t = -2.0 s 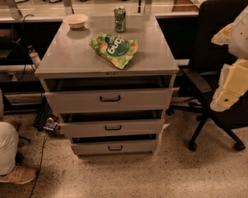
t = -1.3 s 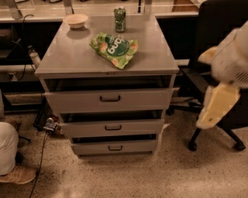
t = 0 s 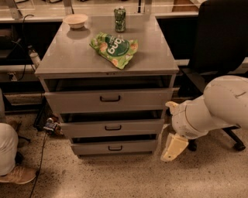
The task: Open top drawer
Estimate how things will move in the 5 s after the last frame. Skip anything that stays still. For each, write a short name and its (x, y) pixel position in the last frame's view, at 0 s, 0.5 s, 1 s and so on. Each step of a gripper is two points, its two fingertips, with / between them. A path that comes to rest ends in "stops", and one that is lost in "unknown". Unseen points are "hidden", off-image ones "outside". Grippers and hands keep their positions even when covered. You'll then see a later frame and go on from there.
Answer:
robot gripper: (166, 104)/(164, 159) (166, 101)/(162, 152) (165, 98)/(160, 144) (164, 95)/(158, 139) (164, 95)/(158, 138) (157, 89)/(155, 131) (150, 85)/(151, 126) (144, 82)/(148, 122) (139, 80)/(146, 118) (134, 82)/(143, 119) (138, 85)/(144, 116)

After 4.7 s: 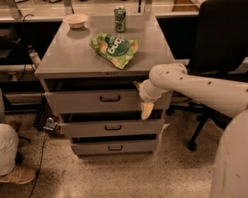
grey drawer with black handle: (109, 93) (110, 94) (110, 96) (110, 97) (110, 97) (109, 100) (109, 102) (110, 103) (110, 105) (110, 107) (110, 109)
robot gripper: (134, 82)/(143, 119) (140, 87)/(144, 114) (143, 91)/(145, 111) (144, 95)/(145, 110) (144, 95)/(145, 110) (145, 99)/(146, 114) (146, 102)/(147, 118) (147, 105)/(148, 120) (148, 108)/(149, 124) (150, 111)/(151, 127) (151, 115)/(152, 131)

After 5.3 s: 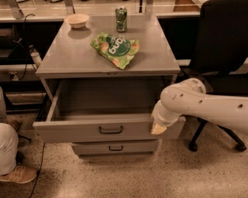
grey drawer with black handle: (110, 110) (110, 111) (110, 112) (110, 112) (109, 111) (109, 111) (109, 111) (109, 113) (109, 116) (109, 119) (109, 120)
robot gripper: (152, 117)/(152, 133) (152, 119)/(153, 135) (153, 120)/(153, 136) (153, 118)/(154, 137) (154, 113)/(155, 140) (153, 106)/(157, 149) (151, 108)/(158, 153) (153, 117)/(158, 151) (155, 125)/(158, 148) (157, 131)/(159, 148) (157, 132)/(159, 149)

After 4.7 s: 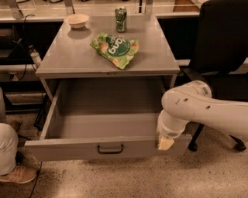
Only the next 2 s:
robot gripper: (157, 133)/(160, 149) (157, 132)/(159, 148) (158, 126)/(161, 151) (164, 117)/(168, 154) (179, 104)/(181, 155)

